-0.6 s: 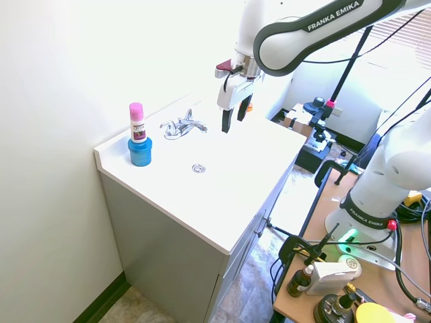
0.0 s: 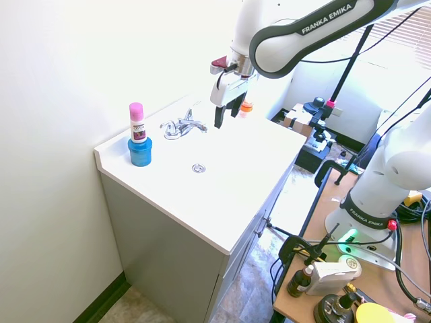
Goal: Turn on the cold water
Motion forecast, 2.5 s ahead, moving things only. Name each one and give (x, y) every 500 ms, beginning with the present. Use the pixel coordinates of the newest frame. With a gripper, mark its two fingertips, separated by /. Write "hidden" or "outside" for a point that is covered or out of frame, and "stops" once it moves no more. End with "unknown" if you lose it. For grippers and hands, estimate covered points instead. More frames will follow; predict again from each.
robot gripper: (218, 128)/(234, 117) (195, 113)/(213, 103) (191, 108)/(209, 98) (192, 106)/(209, 96) (196, 108)/(213, 97) (198, 108)/(214, 97)

